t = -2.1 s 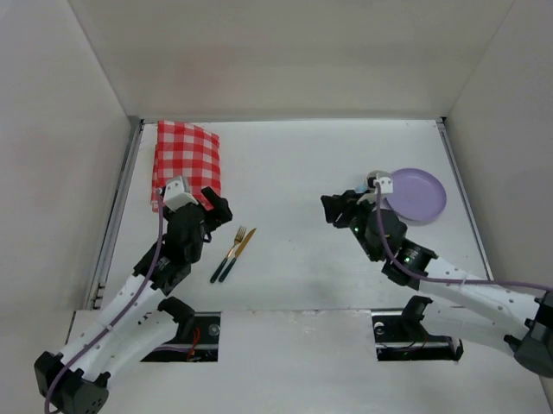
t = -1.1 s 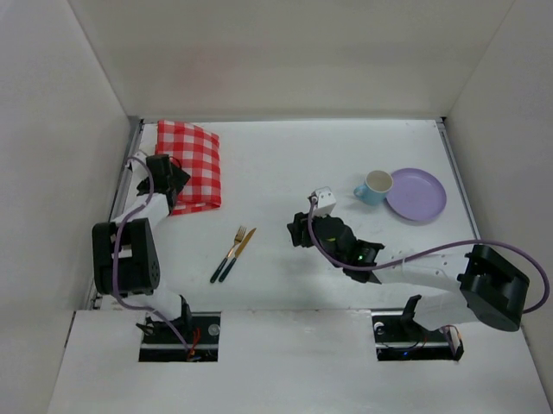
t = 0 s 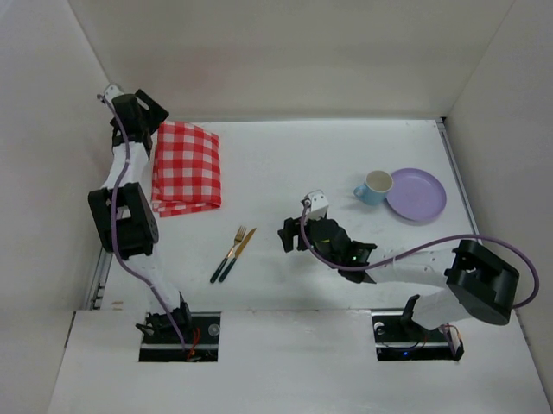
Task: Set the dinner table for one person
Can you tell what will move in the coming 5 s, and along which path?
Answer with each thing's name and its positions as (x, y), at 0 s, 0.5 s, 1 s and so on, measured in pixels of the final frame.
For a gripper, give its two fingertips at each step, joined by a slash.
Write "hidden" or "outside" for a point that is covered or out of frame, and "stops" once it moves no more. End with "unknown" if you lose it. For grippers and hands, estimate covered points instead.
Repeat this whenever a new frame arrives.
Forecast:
red checkered cloth: (187, 168) (187, 170) (204, 168) (238, 172) (276, 185) (276, 185) (278, 184) (279, 186) (274, 193) (274, 193) (275, 185)
gold knife with dark handle: (238, 254) (238, 254) (238, 254) (238, 254) (238, 254) (238, 254) (238, 254) (233, 255) (223, 257) stops
gold fork with dark handle: (228, 254) (228, 254) (228, 254) (228, 254) (228, 254) (228, 254) (228, 254) (224, 256) (215, 258) stops
robot's left gripper: (147, 127)/(163, 111) (160, 142)/(173, 134) (196, 134)/(199, 132) (308, 147)/(314, 145) (308, 162)/(326, 158) (239, 222)/(258, 218) (251, 242)/(259, 241) (243, 240)/(249, 237) (221, 241)/(232, 235) (244, 235)/(262, 229) (257, 226)/(261, 223)
robot's right gripper: (278, 231)/(300, 222) (276, 234)/(298, 224) (277, 231)/(299, 222) (305, 209)/(327, 206) (319, 206)/(340, 208) (319, 221)/(338, 228) (312, 224)/(316, 226) (323, 220)/(324, 221) (285, 241)/(302, 243) (305, 173)/(325, 177) (314, 191)/(332, 191)

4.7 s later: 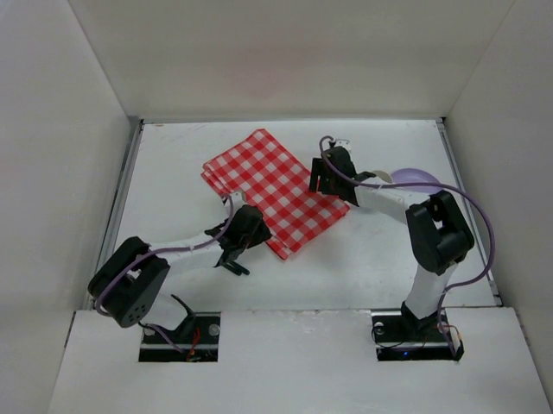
red checkered cloth: (274, 193) (276, 179) (300, 184) (303, 189) (301, 189) (292, 179) (290, 177) (291, 175) (284, 183) (277, 194) (280, 200)
robot's left gripper: (255, 235)/(268, 230) (246, 209)/(250, 207) (248, 171)/(256, 165) (236, 208)/(251, 201) (249, 228)/(259, 224) (228, 201)/(232, 198) (233, 204)/(247, 194) (276, 216)/(288, 206) (258, 217)/(259, 215) (260, 236)/(262, 235) (252, 237)/(254, 236)
robot's right gripper: (312, 185)/(332, 186) (315, 201)/(330, 200) (267, 241)/(282, 236) (308, 204)/(322, 207) (331, 202)/(338, 205) (292, 226)/(294, 226) (316, 197)/(329, 204) (325, 206)/(338, 213) (323, 208)/(340, 216) (328, 216)/(340, 224) (332, 224)/(332, 224)

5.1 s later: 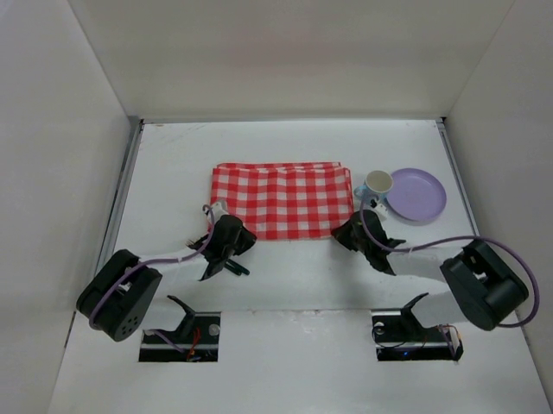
purple plate: (416, 195) (416, 195) (416, 195) (416, 195) (421, 184) (429, 159) (290, 188) (277, 202) (282, 204) stops
robot's left gripper: (252, 237)/(254, 236) (250, 247)/(261, 241) (244, 217)/(253, 215) (250, 225)/(258, 223) (251, 222)/(260, 220) (246, 215)/(259, 211) (218, 220)/(229, 214) (220, 224)/(231, 219) (222, 225)/(233, 220) (223, 224)/(234, 219) (241, 222)/(247, 221)
robot's right gripper: (333, 231)/(333, 231) (331, 231)/(344, 240) (384, 210)/(385, 212) (422, 211)/(427, 225) (427, 214)/(427, 214) (446, 167)/(446, 167) (309, 196)/(309, 196) (306, 209)/(306, 209) (310, 209)/(312, 210) (312, 193)/(325, 197) (345, 206)/(356, 211)

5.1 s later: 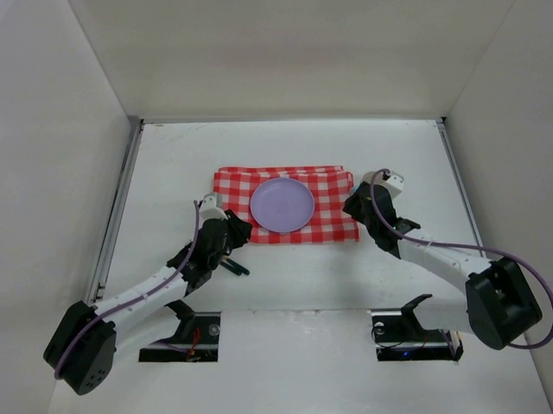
light blue mug: (370, 189) (370, 189) (370, 189) (375, 190) (375, 190) (375, 189) (374, 188) (368, 181) (340, 163) (327, 166) (327, 168)
robot's left gripper: (245, 226)/(250, 224) (249, 230)/(256, 229) (252, 232)/(259, 230) (253, 232)/(260, 231) (253, 232)/(260, 230) (253, 232)/(260, 231) (254, 233)/(261, 232) (253, 229)/(260, 227) (248, 224)/(255, 222) stops
robot's right gripper: (347, 200)/(359, 206) (350, 184)/(358, 190) (350, 185)/(352, 187) (358, 194)/(360, 195) (357, 195)/(364, 200) (361, 195)/(365, 197) (372, 194)/(375, 195) (367, 184)/(371, 184) (335, 164)/(338, 165) (325, 163)/(328, 163) (323, 166)/(326, 167)

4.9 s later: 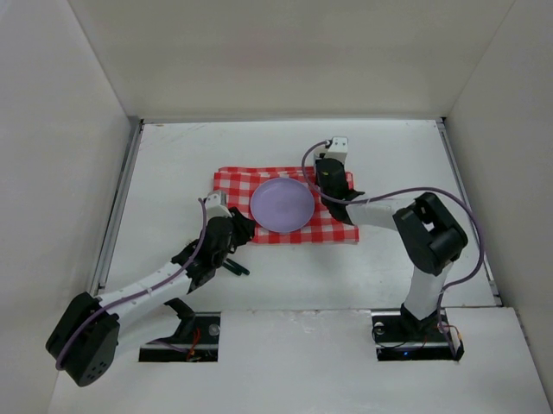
gold knife with dark handle: (224, 258) (224, 258) (224, 258) (224, 258) (224, 258) (224, 258) (225, 258) (230, 252) (248, 235) (257, 224) (323, 193)
robot's left gripper: (246, 223)/(254, 221) (247, 224)/(254, 222) (241, 222)/(248, 220) (213, 212)/(216, 210) (191, 233)/(197, 227) (186, 233)/(191, 227) (192, 234)/(198, 229) (192, 230)/(197, 225) (190, 217)/(197, 211) (194, 215)/(200, 209) (212, 223)/(219, 218)
robot's right gripper: (324, 165)/(327, 165) (325, 174)/(334, 175) (326, 177)/(344, 179) (254, 242)/(257, 241) (240, 259)/(243, 257) (230, 270)/(233, 267) (236, 267)/(241, 263) (238, 264)/(240, 263) (255, 245)/(257, 243) (269, 239)/(271, 238) (340, 206)/(342, 206)

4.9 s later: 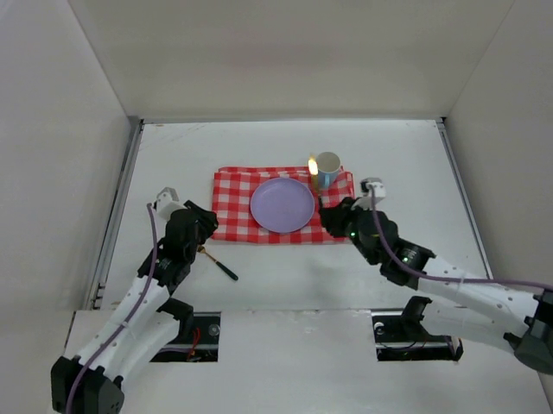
gold knife with dark handle: (317, 189) (353, 212) (340, 215) stops
robot's left gripper: (207, 218)/(214, 213) (220, 223)/(227, 219) (220, 227)/(227, 223) (213, 238)/(220, 234) (208, 261)/(219, 255) (221, 271)/(229, 266) (223, 276)/(227, 273) (217, 243)/(222, 242) (235, 216)/(239, 216) (235, 214)/(239, 214) (234, 220)/(238, 220)
robot's right gripper: (320, 209)/(322, 209) (352, 223)/(354, 224) (341, 225)/(343, 225) (335, 225)/(339, 226) (333, 206)/(353, 209) (324, 214)/(344, 214) (326, 213)/(347, 214) (333, 211)/(353, 213) stops

